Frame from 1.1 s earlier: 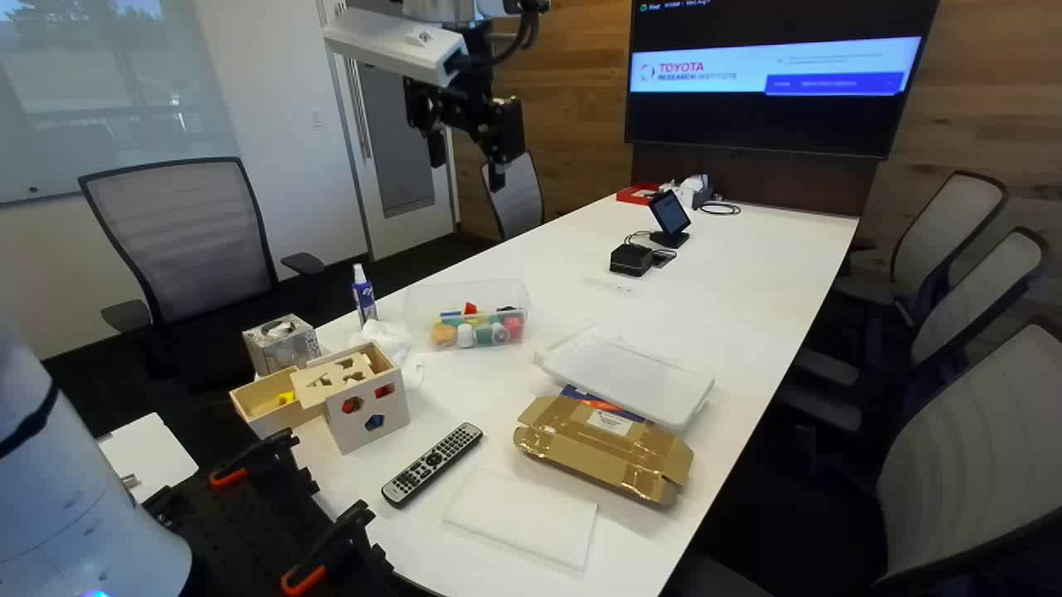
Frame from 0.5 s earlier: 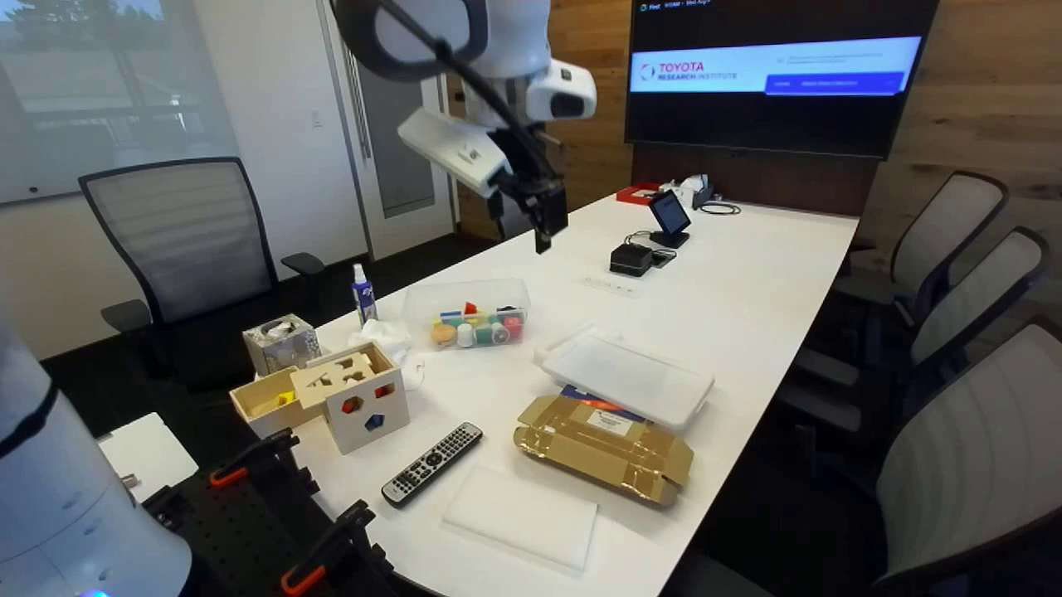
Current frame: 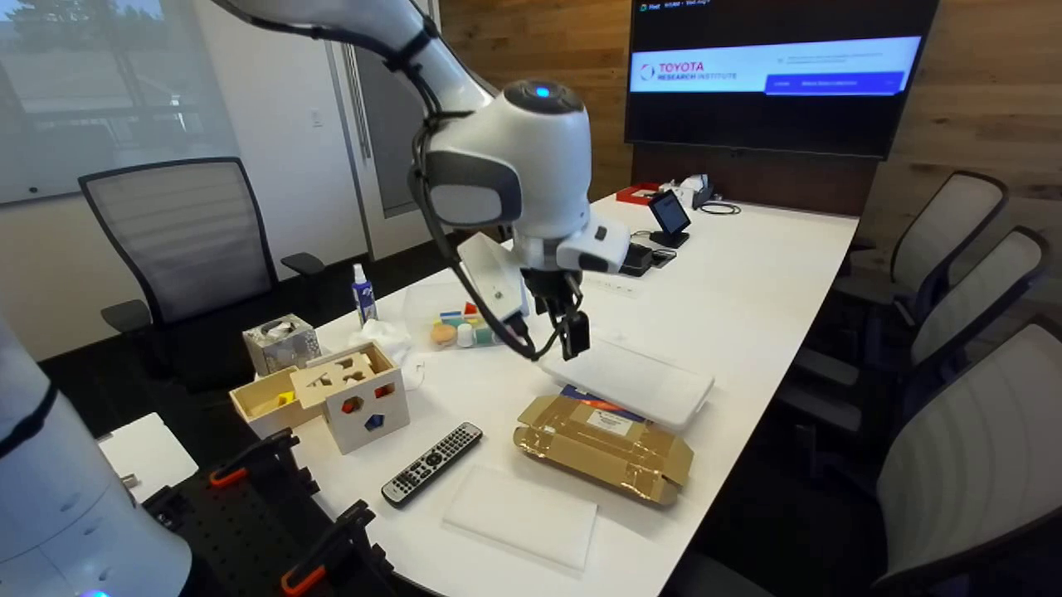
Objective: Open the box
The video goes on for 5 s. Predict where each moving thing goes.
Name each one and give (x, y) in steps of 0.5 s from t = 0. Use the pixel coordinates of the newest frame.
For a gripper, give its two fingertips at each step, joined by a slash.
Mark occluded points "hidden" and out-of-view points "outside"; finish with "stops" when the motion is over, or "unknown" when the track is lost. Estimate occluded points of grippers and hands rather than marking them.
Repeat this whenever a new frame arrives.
brown cardboard box: (602, 444) (602, 444) (602, 444) (602, 444) (603, 444) (605, 443) (609, 439) (613, 428) stops
gripper: (570, 356)/(543, 315) (567, 435)/(555, 384) (571, 475)/(567, 421) (585, 485)/(582, 431) (590, 484)/(587, 439) (595, 477)/(594, 456) (602, 444)/(601, 440) (604, 399)/(603, 395) (609, 368)/(608, 364) (625, 365)/(624, 361) (626, 374)/(621, 358)

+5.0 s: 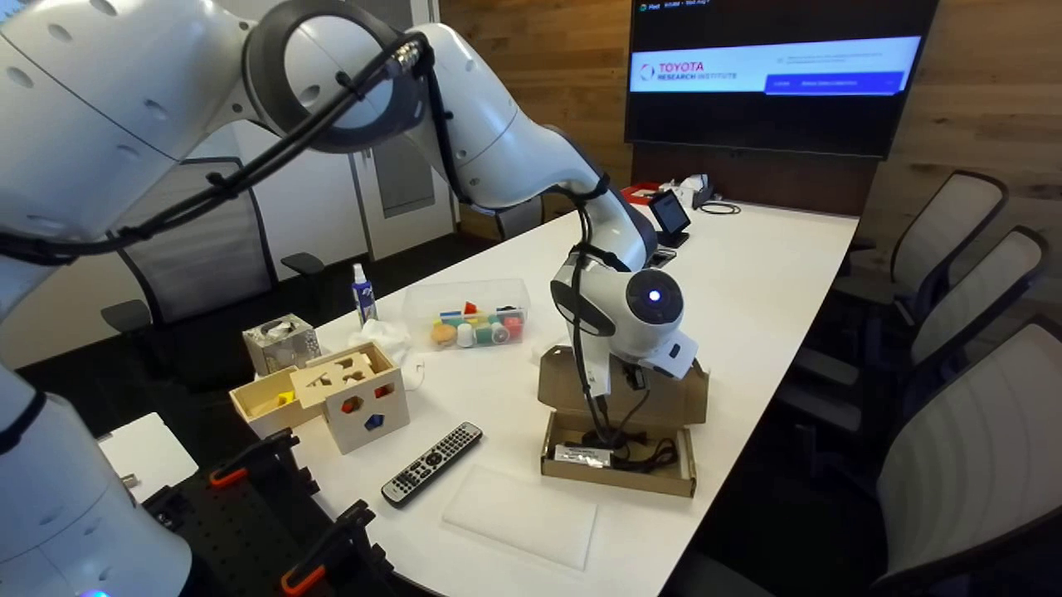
gripper: (626, 374)/(621, 358) (628, 394)/(616, 356) (625, 398)/(611, 359) (617, 406)/(601, 369) (615, 407)/(598, 372) (614, 408)/(597, 372) (615, 406)/(597, 371) (618, 388)/(599, 353) (638, 356)/(614, 323) (650, 341)/(625, 308) (657, 351)/(628, 316)

